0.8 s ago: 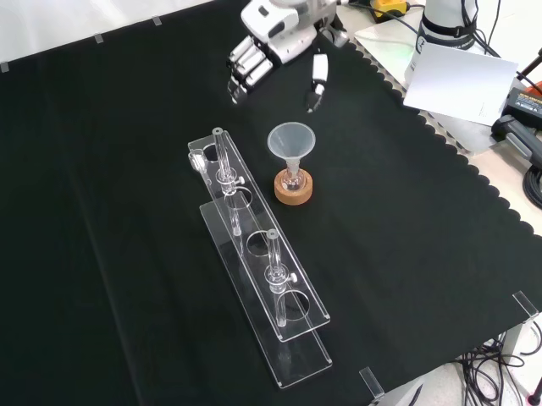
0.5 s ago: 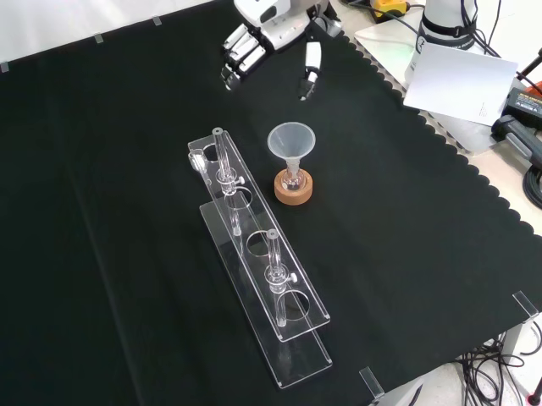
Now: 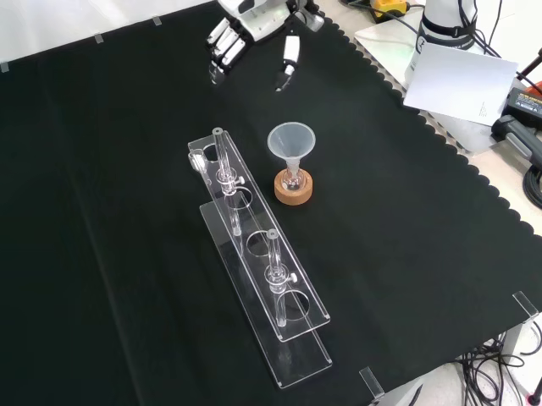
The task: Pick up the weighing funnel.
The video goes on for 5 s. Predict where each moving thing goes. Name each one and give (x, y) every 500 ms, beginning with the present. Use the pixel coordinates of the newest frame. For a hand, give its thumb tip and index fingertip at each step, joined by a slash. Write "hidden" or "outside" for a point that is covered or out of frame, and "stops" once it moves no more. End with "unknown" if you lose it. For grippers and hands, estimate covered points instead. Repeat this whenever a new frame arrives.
white five-fingered robot hand: (278, 90)/(216, 84) (257, 96)/(202, 92) (249, 114)/(195, 115) (241, 133)/(188, 137) (237, 148)/(185, 154) (236, 152)/(186, 160) (235, 155)/(185, 163) (234, 155)/(184, 163) (230, 152)/(181, 161) (228, 152)/(180, 161) (227, 157)/(181, 168)

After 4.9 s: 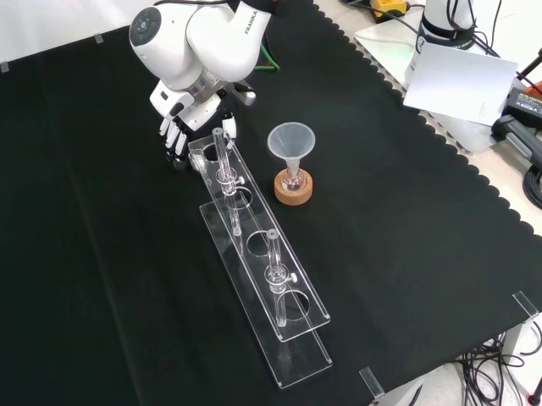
small clear glass weighing funnel: (200, 165) (200, 165) (200, 165) (200, 165) (200, 165) (200, 165) (200, 165) (201, 162) (202, 157) (196, 141) (197, 121)
white five-fingered robot hand: (227, 157)/(180, 167) (227, 158)/(181, 168) (226, 158)/(182, 168) (224, 159)/(182, 168) (221, 158)/(181, 166) (221, 161)/(184, 169) (223, 164)/(186, 171) (221, 161)/(187, 166) (218, 155)/(188, 160) (214, 137)/(181, 141) (217, 121)/(182, 121)

